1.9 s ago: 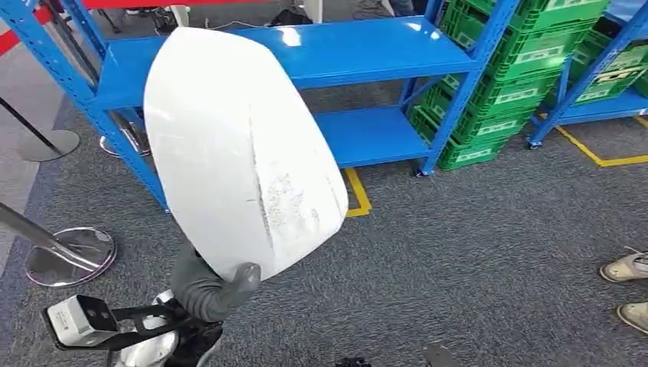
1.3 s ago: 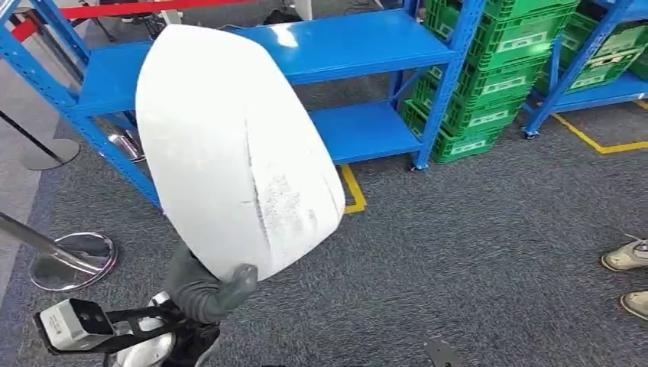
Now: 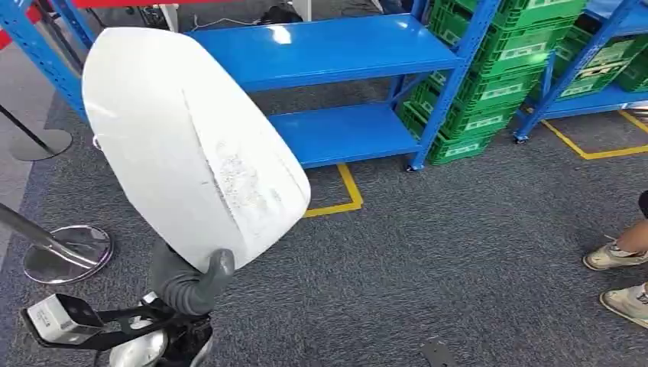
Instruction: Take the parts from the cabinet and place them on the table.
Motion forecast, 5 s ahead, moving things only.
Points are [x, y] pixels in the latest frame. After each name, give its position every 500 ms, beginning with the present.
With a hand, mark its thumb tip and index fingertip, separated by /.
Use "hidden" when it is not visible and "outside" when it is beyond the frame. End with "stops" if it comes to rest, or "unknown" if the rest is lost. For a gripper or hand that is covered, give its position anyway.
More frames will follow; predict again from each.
white side mirror cover: [189, 149] [210, 154] [217, 155] [219, 155] [218, 155] [218, 155] [219, 156] [210, 154] [218, 155] [226, 155] [213, 154]
left hand: [224, 254]/[184, 223] [234, 260]/[194, 227] [237, 262]/[199, 228] [238, 264]/[200, 228] [238, 264]/[200, 228] [238, 264]/[201, 228] [238, 266]/[201, 229] [233, 266]/[196, 230] [239, 271]/[201, 232] [245, 275]/[206, 234] [238, 272]/[198, 234]

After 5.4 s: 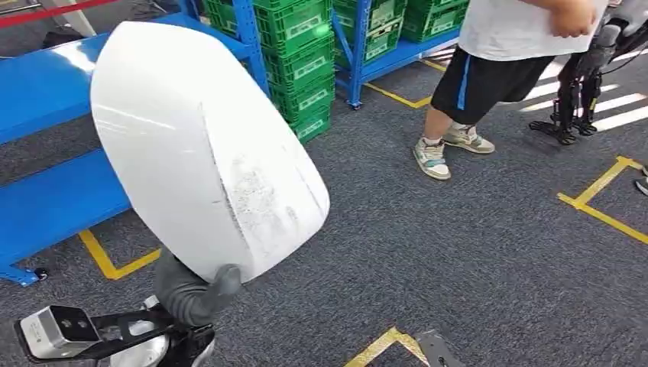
white side mirror cover: [202, 153] [198, 154] [187, 154] [188, 154] [188, 153] [198, 154] [207, 153] [214, 154] [207, 152] [213, 152] [213, 149]
left hand: [232, 271]/[192, 233] [228, 274]/[189, 235] [221, 273]/[183, 236] [222, 273]/[184, 236] [223, 274]/[184, 236] [225, 273]/[188, 235] [232, 271]/[193, 233] [236, 272]/[197, 233] [233, 270]/[193, 232] [240, 278]/[199, 237] [243, 279]/[201, 237]

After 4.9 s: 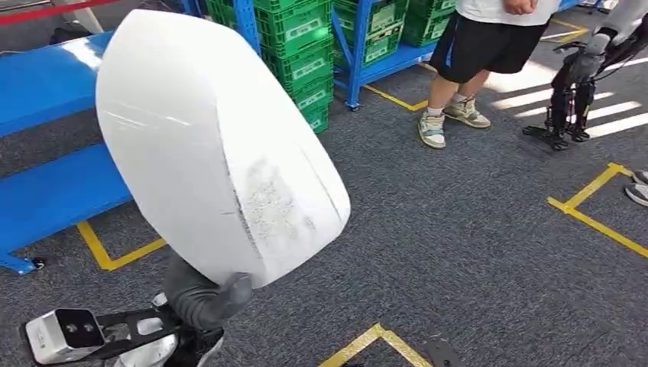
white side mirror cover: [215, 149] [209, 149] [205, 148] [206, 145] [201, 141] [203, 142] [200, 139] [199, 139] [198, 138] [187, 137] [178, 135]
left hand: [244, 279]/[201, 237] [239, 280]/[197, 238] [236, 277]/[195, 236] [241, 283]/[197, 239] [239, 278]/[195, 235] [243, 284]/[198, 240] [243, 285]/[198, 240] [243, 287]/[197, 242] [244, 289]/[198, 243] [237, 291]/[192, 245] [233, 291]/[188, 246]

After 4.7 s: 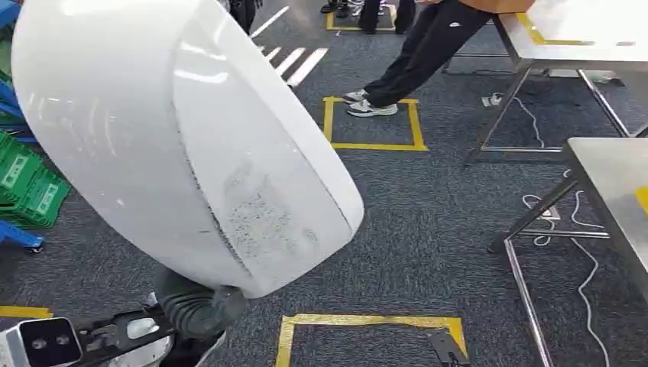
white side mirror cover: [180, 137] [180, 136] [186, 137] [185, 135] [206, 137] [204, 136] [203, 136] [206, 137] [214, 138] [224, 140] [231, 141]
left hand: [233, 292]/[188, 246] [235, 293]/[189, 248] [240, 298]/[194, 251] [242, 299]/[195, 252] [250, 303]/[204, 254] [249, 303]/[204, 254] [249, 303]/[204, 254] [253, 305]/[207, 255] [257, 306]/[211, 256] [261, 308]/[217, 257] [263, 308]/[219, 257]

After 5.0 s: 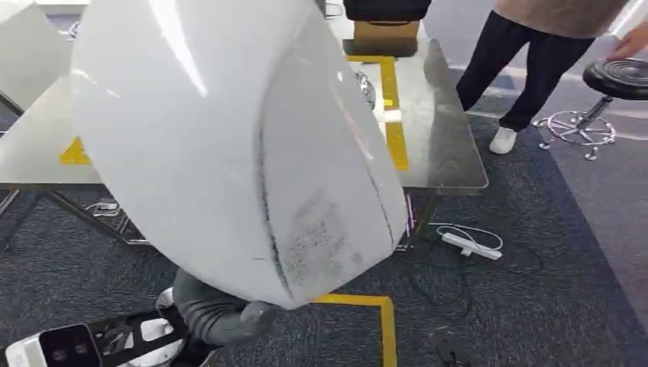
white side mirror cover: [232, 141] [221, 140] [223, 142] [217, 143] [246, 149] [249, 149] [245, 150] [257, 151] [262, 151] [256, 153] [259, 156]
left hand: [263, 308]/[220, 258] [256, 303]/[213, 254] [251, 296]/[211, 250] [243, 284]/[206, 240] [257, 282]/[223, 238] [259, 280]/[225, 237] [254, 280]/[221, 237] [265, 275]/[230, 234] [267, 264]/[232, 225] [262, 264]/[228, 226] [262, 264]/[229, 227]

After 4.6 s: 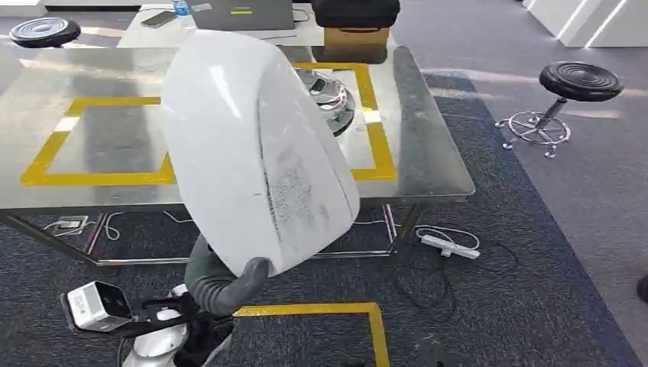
white side mirror cover: [255, 154] [261, 157] [266, 159] [270, 161] [266, 162] [259, 164] [252, 162] [257, 164] [261, 166] [266, 167] [255, 165]

